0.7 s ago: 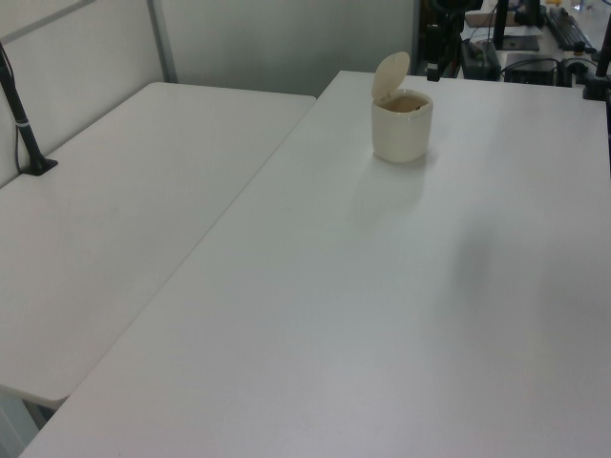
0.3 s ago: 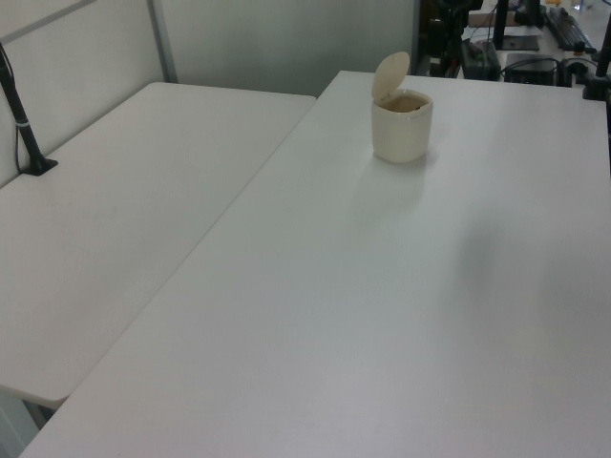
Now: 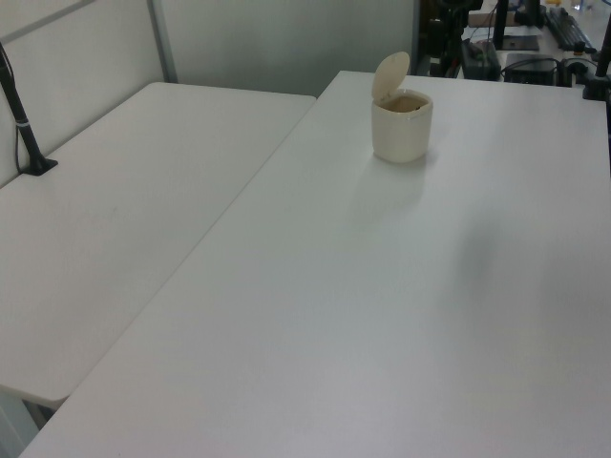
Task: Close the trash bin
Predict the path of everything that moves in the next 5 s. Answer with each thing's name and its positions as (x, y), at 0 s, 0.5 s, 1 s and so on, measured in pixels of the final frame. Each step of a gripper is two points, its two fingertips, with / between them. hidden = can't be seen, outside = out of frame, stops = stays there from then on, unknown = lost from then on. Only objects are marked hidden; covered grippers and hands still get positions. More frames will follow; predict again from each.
cream trash bin lid: (390, 76) (390, 76) (390, 76) (390, 76) (390, 76) (390, 76) (390, 76) (390, 76) (395, 80) (400, 93) (403, 100)
gripper: (452, 56)/(437, 75) (452, 55)/(437, 74) (451, 57)/(438, 75) (445, 70)/(443, 73) (441, 68)/(441, 68) (409, 47)/(409, 48) (390, 33)/(389, 33) (384, 44)/(383, 44) (386, 60)/(386, 60) (406, 89)/(406, 89) (412, 103)/(412, 103)

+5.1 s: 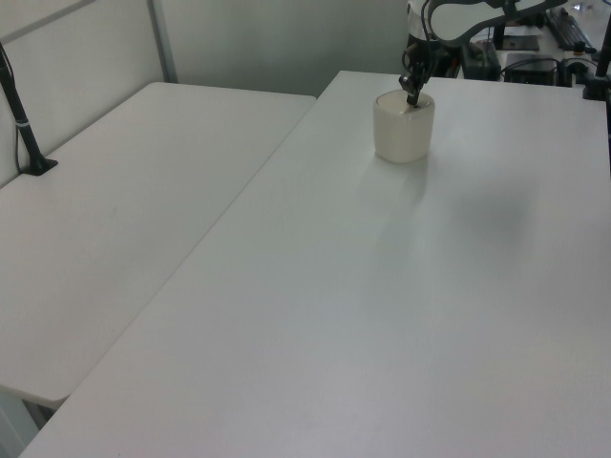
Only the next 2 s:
gripper: (412, 103)/(412, 103) (402, 101)/(402, 101) (420, 96)/(419, 97) (446, 82)/(443, 88) (452, 70)/(440, 92)

